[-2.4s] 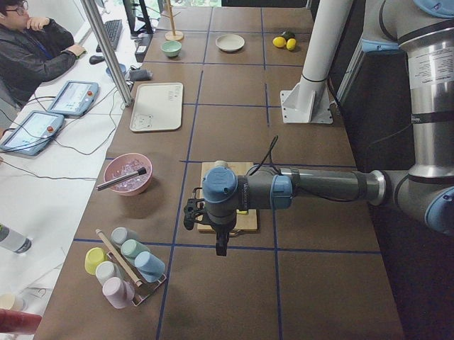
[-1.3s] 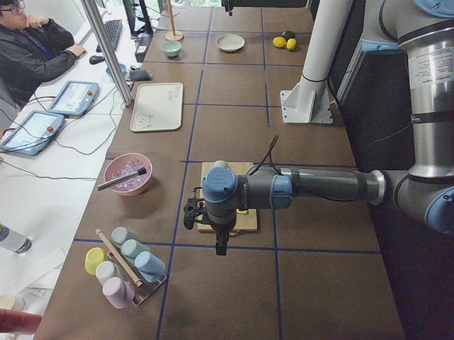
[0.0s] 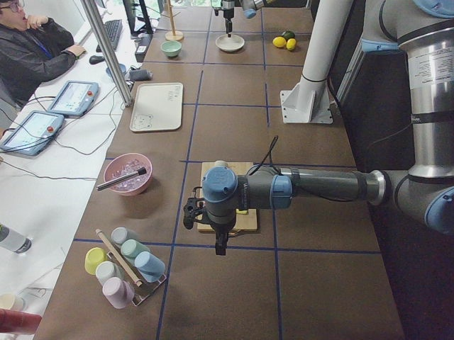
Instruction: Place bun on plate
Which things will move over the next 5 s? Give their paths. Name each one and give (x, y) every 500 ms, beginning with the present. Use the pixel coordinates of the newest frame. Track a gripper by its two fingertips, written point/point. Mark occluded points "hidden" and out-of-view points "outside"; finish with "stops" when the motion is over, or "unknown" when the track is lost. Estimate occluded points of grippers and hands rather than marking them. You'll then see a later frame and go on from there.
round cream plate: (230, 42) (229, 43) (228, 44) (225, 57) (221, 73) (220, 85) (222, 92) (225, 99) (226, 104) stops
robot's left gripper: (223, 250)/(226, 224) (223, 250)/(226, 224) (223, 250)/(226, 224) (223, 250)/(226, 224) (223, 250)/(226, 224) (223, 250)/(226, 223) (223, 250)/(226, 223) (223, 249)/(226, 223) (221, 248)/(225, 222) (204, 237)/(210, 212) (186, 223)/(196, 200)
robot's right gripper: (229, 39)/(227, 35) (230, 40)/(229, 39) (227, 39)/(227, 39) (222, 44)/(222, 44) (219, 69)/(219, 69) (226, 92)/(226, 92) (228, 98)/(229, 96) (220, 88)/(223, 82) (210, 67)/(211, 59) (213, 37)/(210, 30) (226, 15)/(223, 8)

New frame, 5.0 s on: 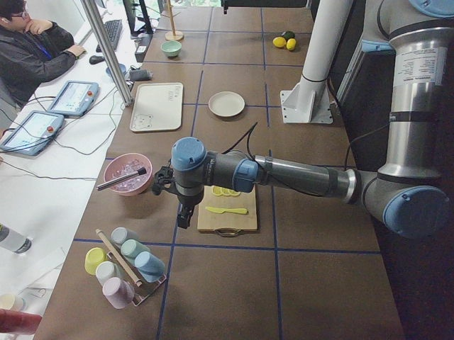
small white bun: hidden (221, 166) (221, 166) (221, 166) (221, 166) (221, 162) (223, 145) (225, 112) (230, 106) hidden hidden
robot's left gripper: (187, 225)/(197, 202) (192, 195)/(202, 176) (211, 169)/(215, 153) (216, 172)/(220, 156) (218, 173)/(222, 160) (220, 168)/(221, 164) (216, 143)/(216, 139) (223, 111)/(223, 108) (231, 105)/(230, 102) (232, 107)/(231, 98) (229, 110)/(230, 98)
robot's right gripper: (224, 16)/(221, 9) (231, 11)/(230, 5) stops

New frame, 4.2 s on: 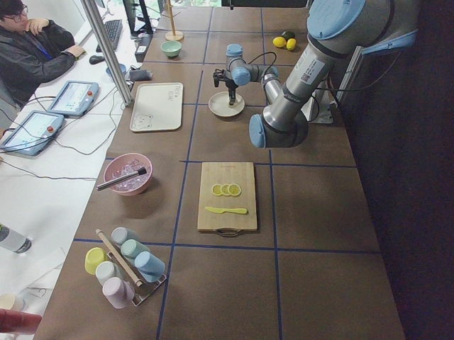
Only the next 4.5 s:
robot's left gripper: (232, 105)/(231, 101) (231, 106)/(230, 96) (226, 119)/(229, 107) (208, 156)/(217, 141) (201, 213)/(209, 191) (209, 241)/(213, 215) (208, 240)/(212, 214) (209, 243)/(213, 217) (209, 247)/(213, 221) (209, 248)/(213, 222)

